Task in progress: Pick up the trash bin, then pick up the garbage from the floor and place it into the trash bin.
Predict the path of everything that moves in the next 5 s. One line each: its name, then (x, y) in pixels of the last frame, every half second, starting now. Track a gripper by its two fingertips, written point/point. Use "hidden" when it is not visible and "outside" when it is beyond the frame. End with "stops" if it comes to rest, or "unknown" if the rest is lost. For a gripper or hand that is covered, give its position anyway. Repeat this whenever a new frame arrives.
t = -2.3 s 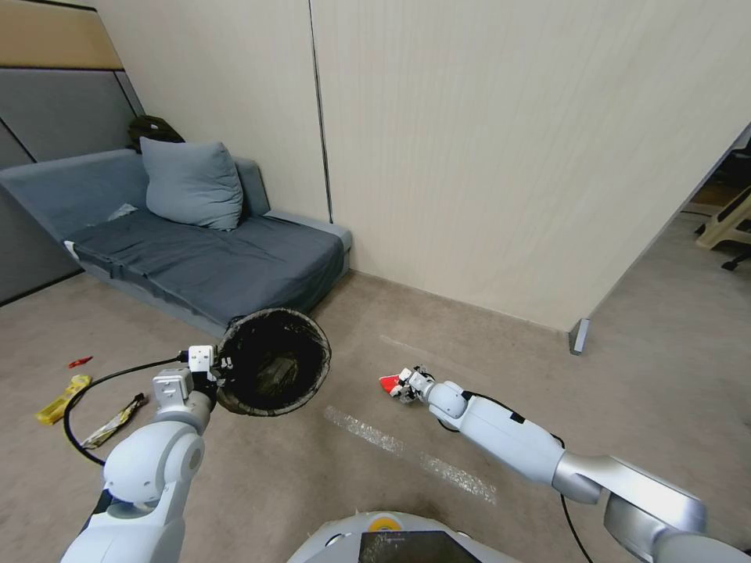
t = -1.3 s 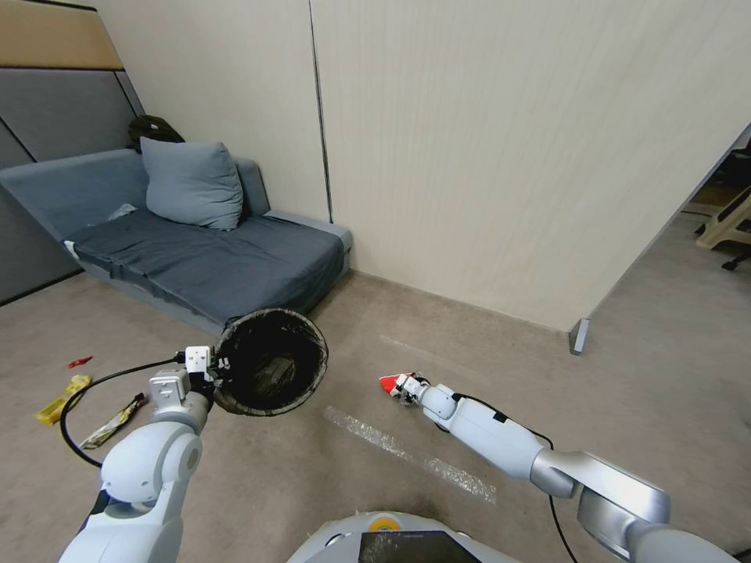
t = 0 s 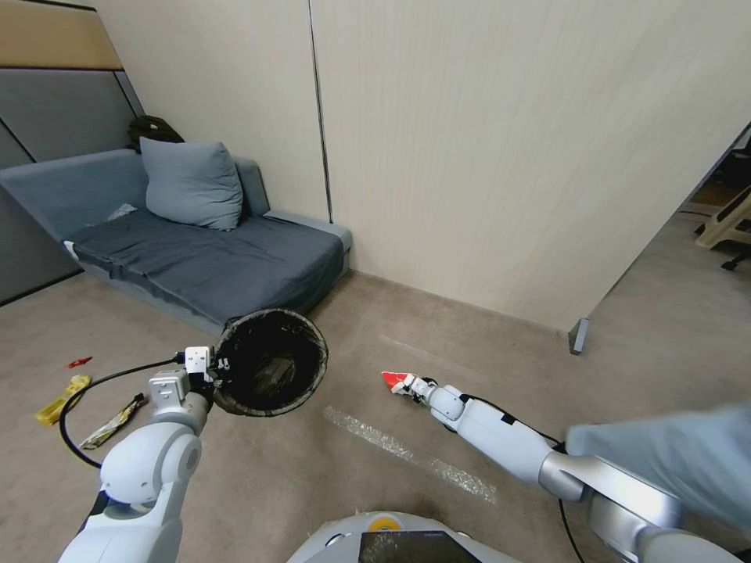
red and white crumpled paper cup: (398, 382) (411, 351) (434, 318) (373, 318) (311, 319) (274, 331) (267, 357) (260, 365) (271, 374) (285, 385) (288, 384)
robot's right gripper: (412, 386)/(412, 386) (426, 353)/(426, 353) (450, 320)/(450, 320) (391, 278)/(391, 278) (310, 307)/(309, 307) (291, 345)/(291, 345) (284, 362)/(284, 362) (291, 356)/(276, 366) (318, 322)/(284, 339) (447, 259)/(412, 266) (484, 262)/(445, 268)

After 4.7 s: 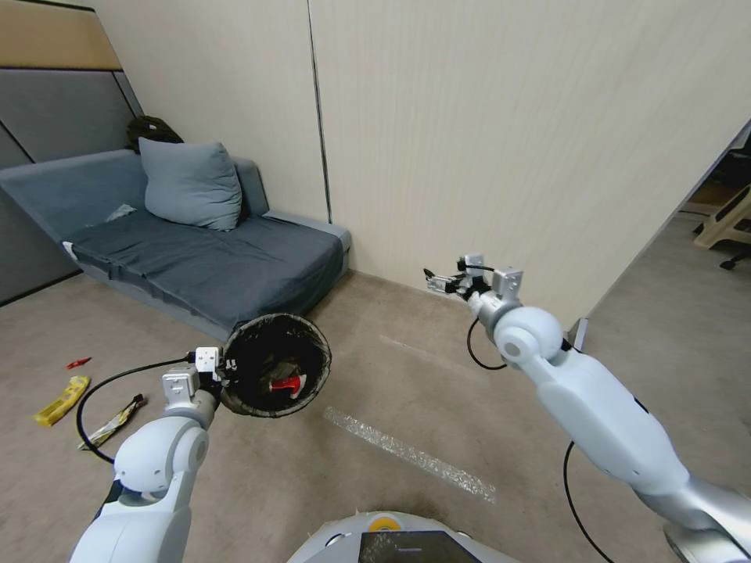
shiny foil snack wrapper: (115, 421) (115, 421) (115, 421) (115, 421) (134, 410) (157, 395) (182, 381) (209, 367) (235, 352) (260, 341) (288, 330)
robot's right gripper: (462, 263)/(426, 270) (517, 270)/(474, 274) (556, 324)/(510, 319) (557, 322)/(511, 317) (556, 322)/(510, 317) (553, 323)/(507, 319) (546, 327)/(501, 323) (543, 331)/(498, 327) (546, 332)/(500, 329) (551, 337)/(504, 333) (549, 338)/(503, 334)

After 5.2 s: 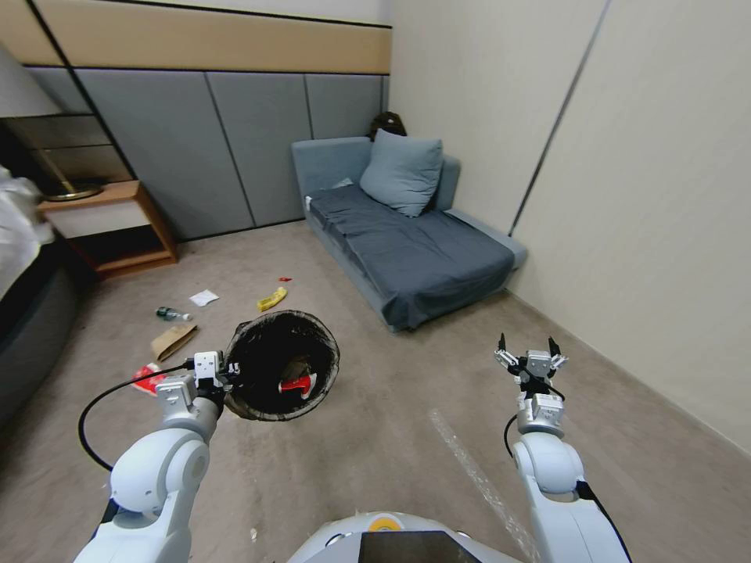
shiny foil snack wrapper: (302, 326) (321, 322) (339, 319) (356, 317) (376, 317) (399, 318) (408, 321) (411, 344) (417, 381) (421, 411) (425, 432)
robot's right gripper: (547, 338)/(501, 335) (543, 340)/(497, 338) (540, 341)/(495, 339) (536, 344)/(491, 341) (534, 345)/(490, 342) (536, 344)/(492, 340) (533, 343)/(489, 341) (527, 344)/(484, 342) stops

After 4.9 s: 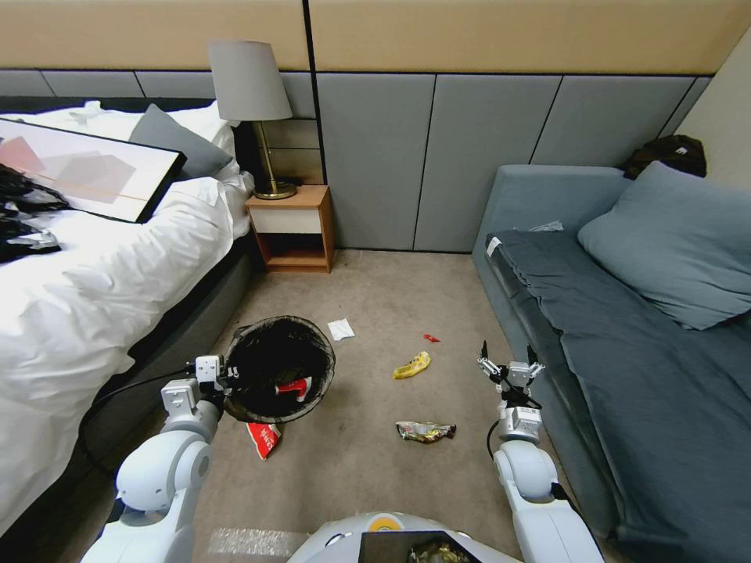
robot's right gripper: (527, 345)/(484, 342) (527, 346)/(485, 343) (525, 348)/(482, 345) (524, 349)/(482, 346) (524, 349)/(481, 347) (522, 347)/(480, 347) (479, 361)/(449, 371) (444, 376)/(421, 390) (436, 386)/(415, 403) (420, 400)/(401, 421) (427, 423)/(408, 446)

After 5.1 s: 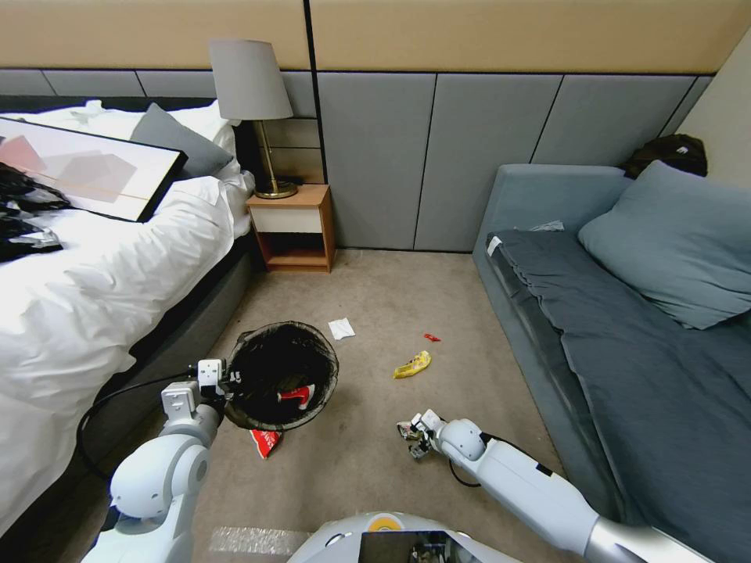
shiny foil snack wrapper: (425, 432) (425, 432) (427, 432) (430, 429) (435, 411) (422, 360) (359, 290) (246, 305) (230, 341) (242, 352) (258, 354)
robot's right gripper: (428, 427)/(410, 450) (433, 434)/(416, 455) (435, 435)/(424, 448) (436, 437)/(432, 441) (437, 417)/(437, 417) (425, 365)/(425, 365) (338, 290)/(338, 290) (241, 319)/(241, 319) (237, 358)/(237, 358) (250, 364)/(249, 364) (262, 364)/(255, 369)

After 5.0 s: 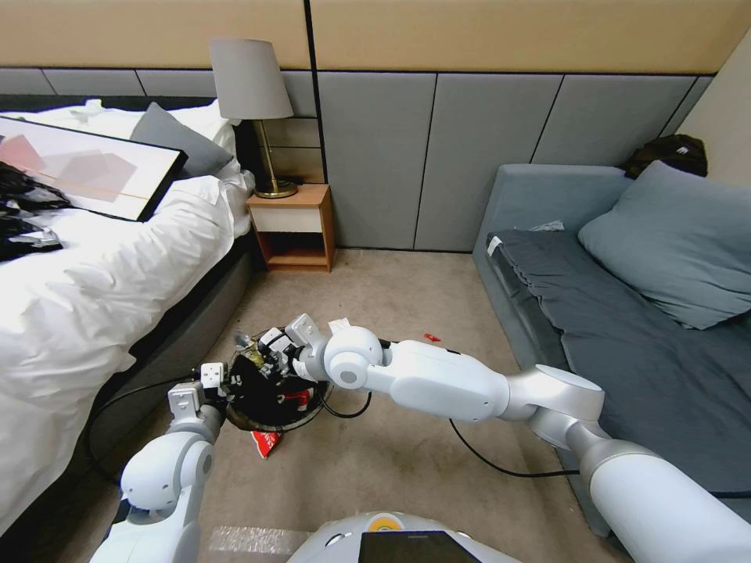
shiny foil snack wrapper: (258, 354) (266, 372) (273, 387) (276, 387) (278, 391) stops
robot's right gripper: (262, 364)/(255, 369) (274, 352)/(249, 375) (293, 301)/(256, 322) (485, 211)/(444, 219) (568, 298)/(521, 295) (557, 335)/(511, 329) (552, 335)/(507, 329) (546, 335)/(503, 330) stops

